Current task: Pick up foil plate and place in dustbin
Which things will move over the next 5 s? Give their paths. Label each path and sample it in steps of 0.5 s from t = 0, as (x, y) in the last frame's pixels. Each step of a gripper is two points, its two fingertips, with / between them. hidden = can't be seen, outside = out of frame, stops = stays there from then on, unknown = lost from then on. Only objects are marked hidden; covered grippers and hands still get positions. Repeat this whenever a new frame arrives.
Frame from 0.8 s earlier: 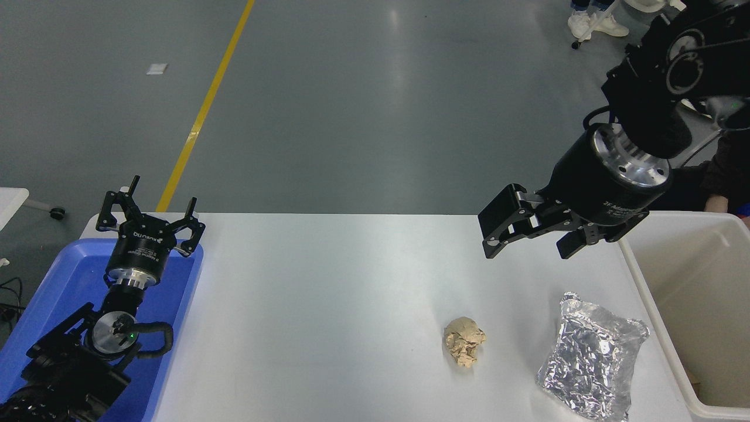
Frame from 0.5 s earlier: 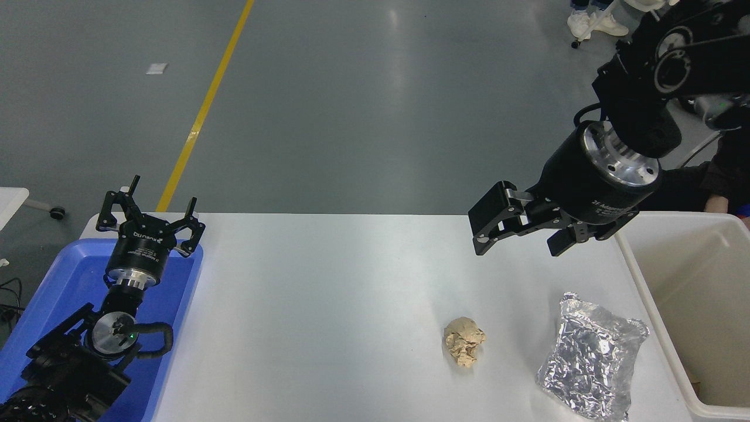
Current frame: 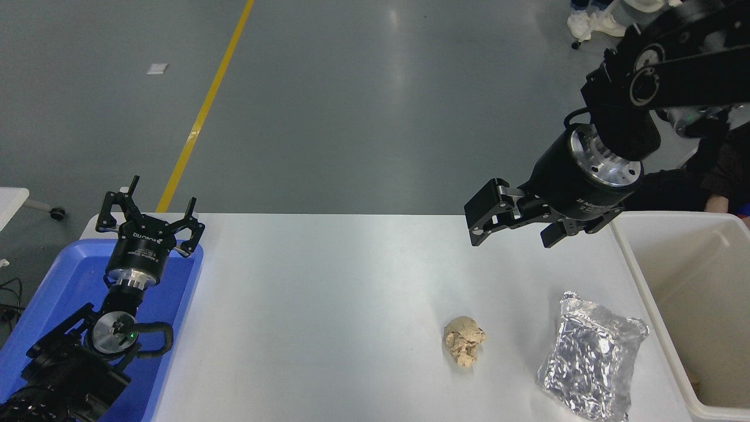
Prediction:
crumpled foil plate: (592, 356) (592, 356) (592, 356) (592, 356) (592, 356) (601, 344) (623, 282) (645, 212) (711, 177) (748, 219) (729, 285)
robot's right gripper: (487, 239)/(550, 240) (581, 260)/(642, 268) (646, 329)/(705, 356) (614, 353)/(665, 381) (627, 382)/(629, 383) (629, 372)/(629, 372) (668, 301)/(668, 301) (687, 205)/(687, 205) outside outside outside

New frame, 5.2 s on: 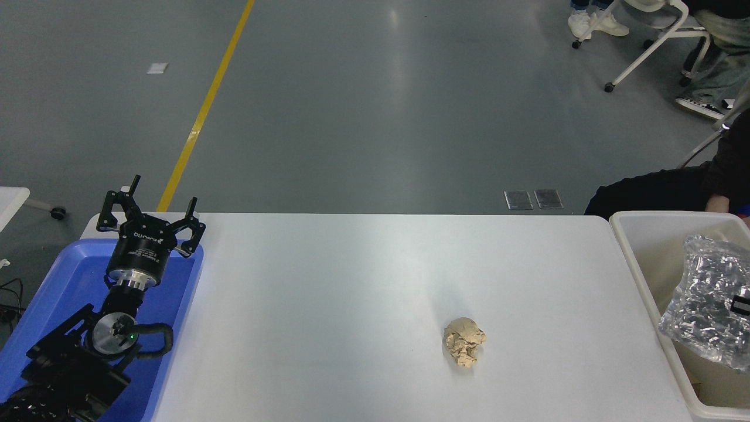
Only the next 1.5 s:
crumpled foil plate: (718, 302) (682, 337) hidden hidden
robot's right gripper: outside (732, 287)/outside (671, 224)/(729, 232) (532, 235)/(591, 246)

